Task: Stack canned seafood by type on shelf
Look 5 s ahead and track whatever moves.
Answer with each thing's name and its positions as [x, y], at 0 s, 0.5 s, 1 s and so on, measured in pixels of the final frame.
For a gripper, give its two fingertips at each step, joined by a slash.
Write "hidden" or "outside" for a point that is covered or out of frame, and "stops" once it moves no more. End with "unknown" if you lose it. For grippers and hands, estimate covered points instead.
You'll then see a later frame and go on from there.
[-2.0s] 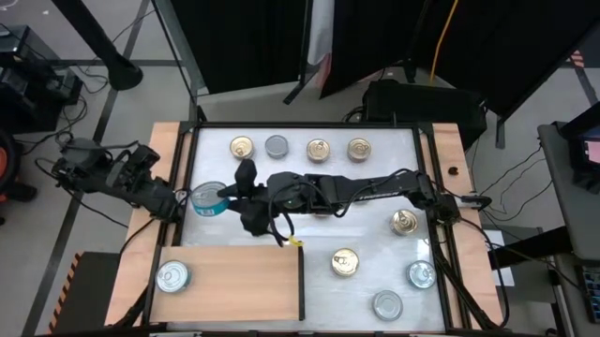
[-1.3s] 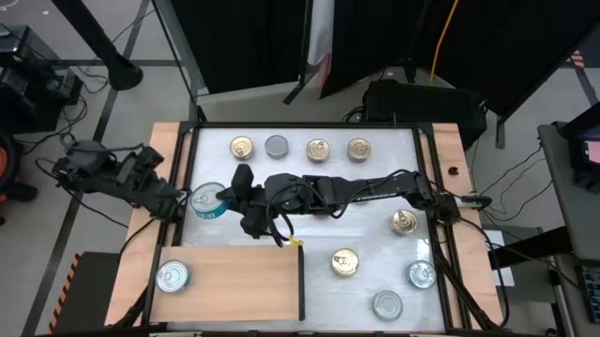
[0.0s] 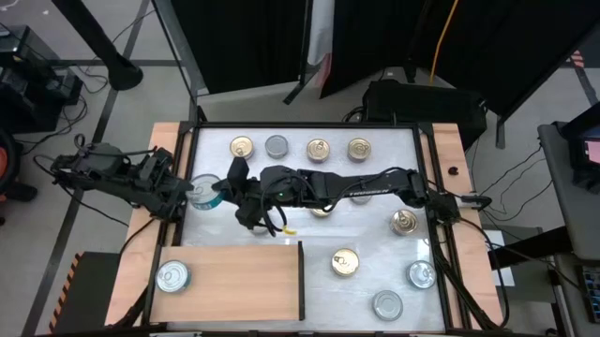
teal-labeled tuna can: [205, 192] [204, 190] [204, 191] [186, 198] [164, 207] [161, 229] [164, 242] [165, 255] [165, 264] [167, 271] [169, 274]
robot's left gripper: [201, 197]/[196, 188] [201, 196]/[198, 190] [200, 195]/[198, 192] [178, 196]/[173, 193] [160, 210]/[153, 206] [153, 232]/[148, 231] [160, 239]/[155, 241] [161, 248]/[155, 252] [164, 256]/[157, 260] [164, 262]/[157, 268] [169, 257]/[161, 268]
robot's right gripper: [216, 192]/[213, 185] [216, 190]/[212, 183] [216, 193]/[211, 182] [223, 197]/[219, 180] [274, 157]/[277, 137] [294, 131]/[302, 112] [283, 131]/[293, 113] [285, 131]/[295, 113] [287, 127]/[298, 109] stops

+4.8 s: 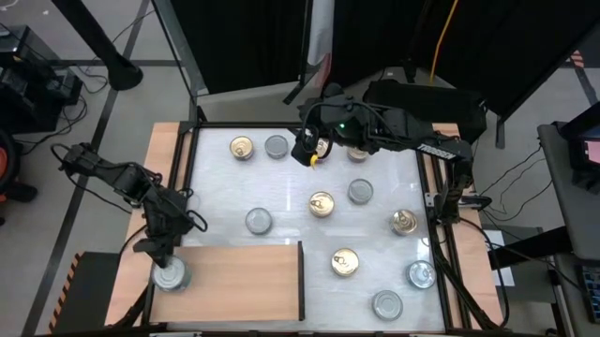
robot's left gripper: [169, 260]/[162, 268] [167, 251]/[160, 262] [200, 211]/[199, 224] [231, 185]/[232, 197] [261, 169]/[261, 179] [281, 182]/[283, 191] [290, 185]/[292, 194] stops
robot's right gripper: [288, 126]/[298, 108] [294, 132]/[304, 115] [345, 199]/[352, 184] [389, 231]/[392, 228] [408, 248]/[408, 248] [417, 256]/[417, 256] [412, 259]/[412, 259] [413, 266]/[413, 266] [407, 265]/[407, 265] [407, 262]/[407, 262] [414, 272]/[414, 272]

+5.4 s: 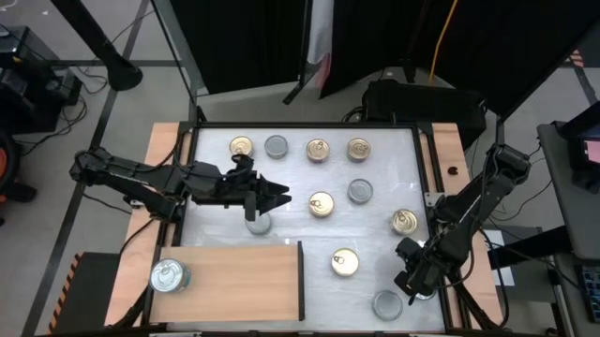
teal-labeled tuna can: [423, 286] hidden hidden [407, 269] [406, 269] [406, 268] [407, 266] hidden [401, 263] [347, 159] [321, 156]
robot's left gripper: [290, 189]/[292, 198] [290, 189]/[292, 198] [290, 189]/[292, 198] [290, 189]/[292, 197] [290, 188]/[292, 197] [289, 186]/[292, 196] [289, 184]/[292, 195] [289, 184]/[292, 195] [289, 171]/[287, 181] [286, 143]/[290, 169] [280, 129]/[287, 156]
robot's right gripper: [412, 272]/[412, 272] [414, 272]/[414, 272] [414, 275]/[414, 275] [392, 258]/[392, 258] [381, 243]/[381, 243] [417, 274]/[410, 260] [417, 275]/[406, 259] [411, 270]/[406, 263] [398, 268]/[393, 259] [350, 166]/[350, 153] [309, 147]/[308, 135]

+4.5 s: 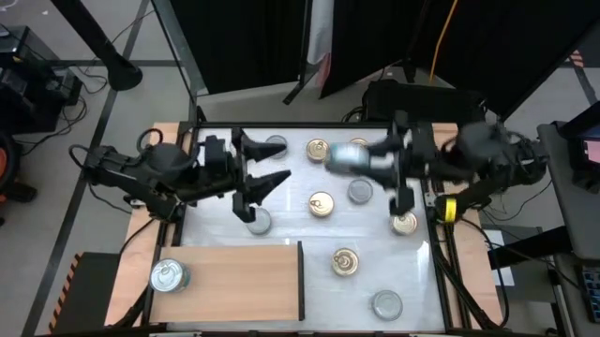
teal-labeled tuna can: [347, 159] [321, 156] [295, 152] [281, 153] [276, 155] [274, 155] [274, 155] [274, 156] [275, 156] [246, 169] [220, 187]
robot's left gripper: [286, 143]/[290, 169] [280, 129]/[287, 156] [267, 139]/[269, 157] [260, 145]/[261, 160] [263, 146]/[265, 165] [245, 143]/[245, 161] [261, 146]/[263, 164] [253, 135]/[256, 153] [267, 148]/[268, 168] [262, 146]/[263, 159] [207, 197]/[201, 208]
robot's right gripper: [350, 166]/[350, 153] [309, 147]/[308, 135] [290, 153]/[290, 142] [286, 156]/[286, 144] [277, 160]/[278, 149] [277, 160]/[277, 149] [276, 155]/[277, 143] [277, 156]/[277, 144] [277, 160]/[276, 148] [276, 159]/[276, 145] [307, 165]/[308, 149]

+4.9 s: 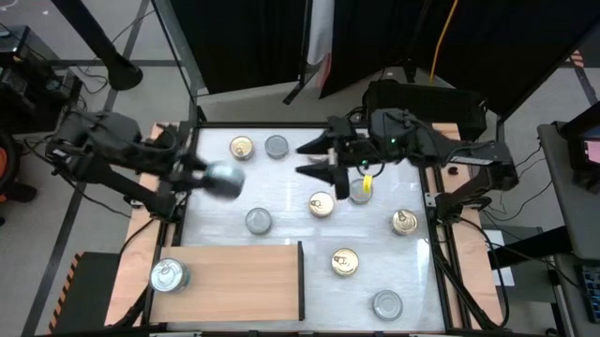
teal-labeled tuna can: [223, 180] [209, 215] [196, 251] [194, 230] [198, 177] [190, 152] [196, 145] [200, 143] [203, 149] [208, 154] [208, 152]
robot's left gripper: [217, 176]/[214, 187] [176, 243]/[169, 254] [173, 263]/[169, 276] [207, 221]/[204, 235] [189, 162]/[189, 175] [187, 147]/[189, 161] [192, 139]/[195, 153] [195, 141]/[199, 152] [198, 145]/[201, 156] [203, 151]/[204, 161] [205, 149]/[207, 163]
robot's right gripper: [297, 169]/[297, 152] [329, 162]/[332, 147] [328, 169]/[331, 154] [322, 172]/[326, 159] [320, 168]/[325, 156] [253, 147]/[258, 127] [227, 122]/[229, 131] [222, 124]/[222, 141] [219, 138]/[219, 156] [218, 146]/[219, 160] [218, 151]/[219, 159]

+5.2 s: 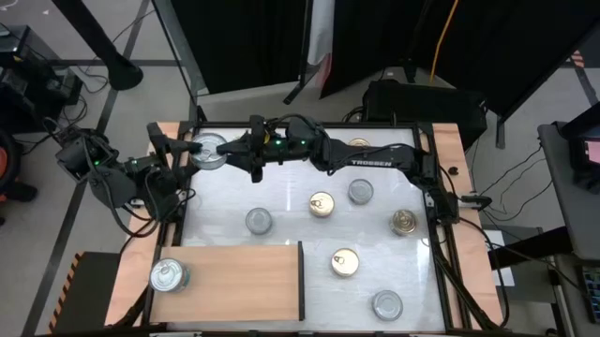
teal-labeled tuna can: [208, 151] [211, 146] [213, 141] [216, 137] [211, 160] [206, 183] [202, 197] [202, 198] [196, 204] [170, 229] [163, 268]
robot's left gripper: [204, 146]/[207, 165] [193, 132]/[200, 155] [175, 122]/[179, 134] [162, 171]/[159, 167] [167, 208]/[160, 202] [184, 191]/[178, 187] [192, 192]/[190, 190] [195, 199]/[192, 198] [195, 205]/[193, 205] [167, 224]/[161, 224] [161, 261]/[156, 265]
robot's right gripper: [219, 146]/[220, 154] [224, 129]/[223, 136] [232, 108]/[229, 116] [228, 135]/[226, 141] [222, 174]/[223, 178] [213, 188]/[216, 191] [210, 194]/[213, 197] [211, 195]/[213, 197] [211, 197]/[213, 198] [223, 210]/[224, 212] [229, 200]/[228, 203]

